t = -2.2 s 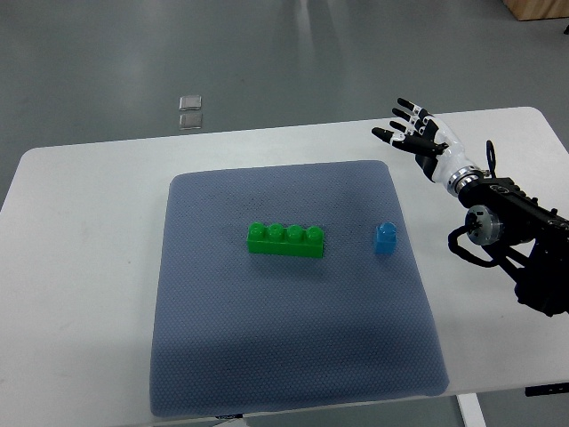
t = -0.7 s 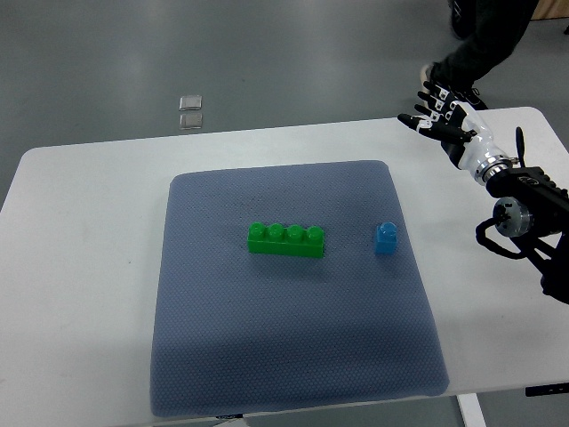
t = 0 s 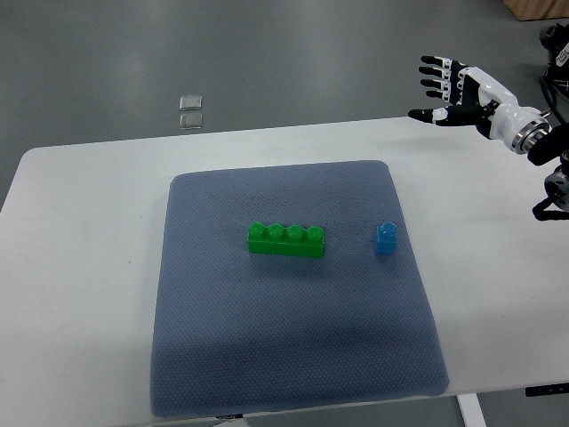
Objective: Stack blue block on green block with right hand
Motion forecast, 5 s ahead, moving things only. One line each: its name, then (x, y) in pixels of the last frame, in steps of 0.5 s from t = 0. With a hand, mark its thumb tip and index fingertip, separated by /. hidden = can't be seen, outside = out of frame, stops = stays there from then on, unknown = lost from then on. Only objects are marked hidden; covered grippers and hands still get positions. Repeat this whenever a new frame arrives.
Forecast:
right robot hand: (409, 114)/(426, 93) (425, 177)/(415, 127) (413, 216)/(389, 166) (399, 231)/(370, 185) (408, 241)/(378, 197) (406, 244)/(378, 207) (402, 245)/(376, 218) (399, 246)/(374, 224) stops

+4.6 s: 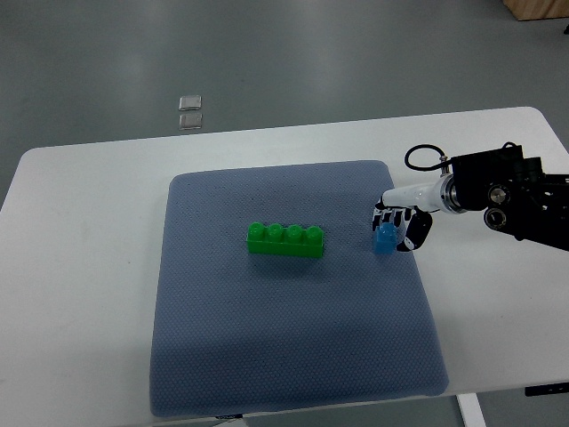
right robot hand: (398, 248)/(375, 230) (397, 245)/(375, 227) (395, 243)/(375, 225) (392, 244)/(373, 226) (392, 244)/(372, 227) (391, 247)/(371, 230) (391, 249)/(370, 232) (389, 248)/(367, 233) (385, 249)/(363, 235) stops

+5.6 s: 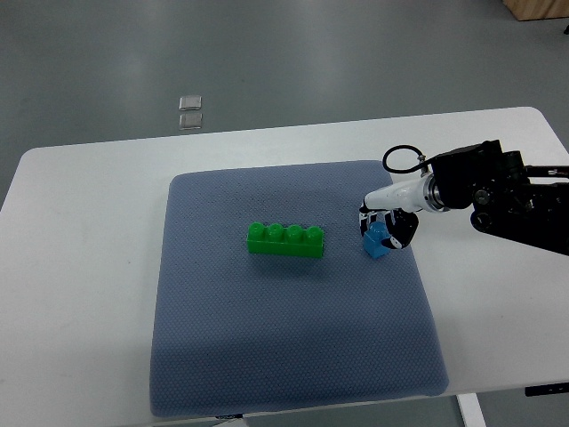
small blue block: (377, 240) (365, 213) (316, 184) (284, 209) (282, 218) (285, 220) (290, 223) (294, 225) (296, 229) (295, 235) (303, 221)
long green block: (285, 241) (285, 241) (285, 241) (285, 241) (285, 241) (285, 241) (285, 241) (286, 242) (287, 243) (286, 245) (294, 231)
right robot hand: (383, 243)/(364, 233) (370, 215)/(351, 207) (325, 187)/(302, 178) (295, 211)/(269, 204) (292, 219)/(267, 213) (295, 220)/(270, 216) (299, 224)/(274, 219) (304, 226)/(279, 222) (305, 230)/(281, 225) (304, 237)/(279, 232) (313, 223)/(288, 218)

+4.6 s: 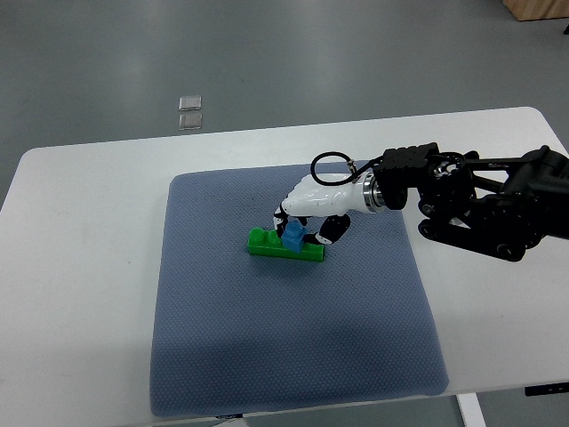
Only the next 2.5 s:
small blue block: (294, 237) (305, 217) (309, 219) stops
long green block: (285, 246) (296, 227) (300, 230) stops
right robot hand: (304, 238)/(279, 234) (316, 219)/(291, 214) (318, 219)/(292, 213) (342, 183)/(332, 176) (366, 147)/(373, 139) (385, 118)/(405, 109)

